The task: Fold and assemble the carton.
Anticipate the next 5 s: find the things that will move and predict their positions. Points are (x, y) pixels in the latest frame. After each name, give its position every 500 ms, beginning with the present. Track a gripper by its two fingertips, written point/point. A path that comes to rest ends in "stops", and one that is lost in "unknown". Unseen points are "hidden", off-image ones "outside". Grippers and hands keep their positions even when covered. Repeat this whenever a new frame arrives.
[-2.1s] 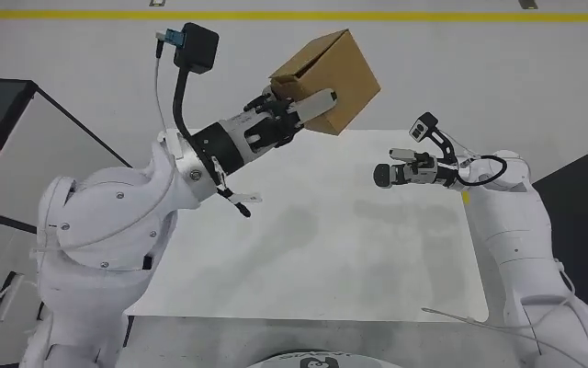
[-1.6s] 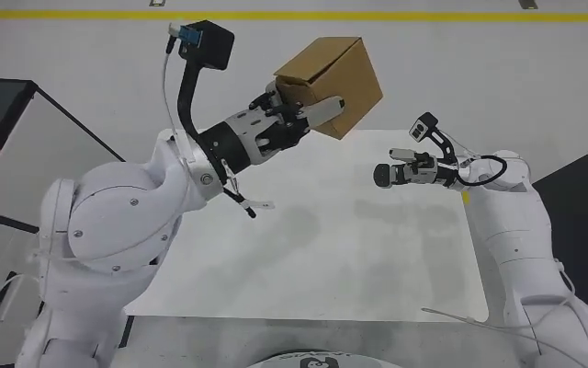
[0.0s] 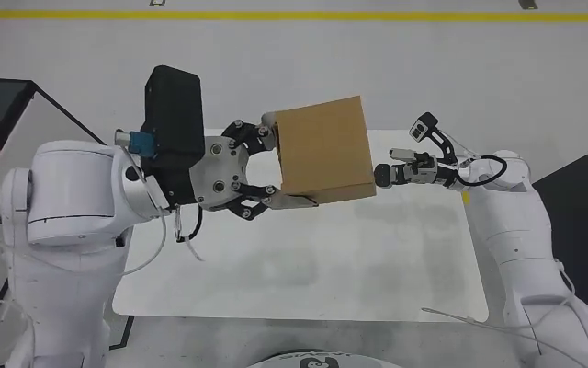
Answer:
brown cardboard carton: (324, 152) (302, 158) (294, 139) (291, 142) (289, 144) (284, 147) (268, 148) (253, 149) (272, 152) (291, 154) (307, 154)
robot's left gripper: (306, 124)/(318, 197) (282, 116)/(294, 190) (270, 96)/(289, 171) (284, 102)/(292, 164) (279, 94)/(290, 150) (250, 103)/(280, 178) (232, 112)/(264, 189) (227, 110)/(262, 188) (226, 105)/(261, 183) (287, 126)/(303, 185) (290, 122)/(304, 181)

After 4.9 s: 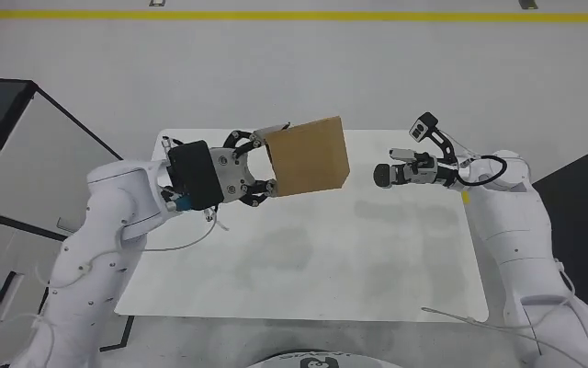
brown cardboard carton: (307, 156) (309, 153) (313, 159) (317, 184) (315, 189) (312, 203) (310, 202) (310, 207) stops
robot's left gripper: (289, 125)/(304, 184) (299, 130)/(305, 180) (301, 135)/(307, 183) (308, 167)/(310, 207) (307, 172)/(308, 210) (303, 186)/(304, 219) (301, 186)/(303, 218) (301, 193)/(304, 223) (300, 194)/(303, 222) (299, 195)/(304, 222) (293, 186)/(299, 230)

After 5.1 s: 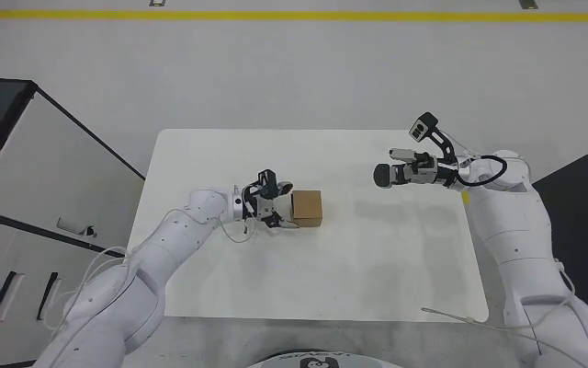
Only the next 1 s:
robot's left gripper: (290, 184)/(297, 229) (273, 172)/(281, 219) (243, 164)/(252, 222)

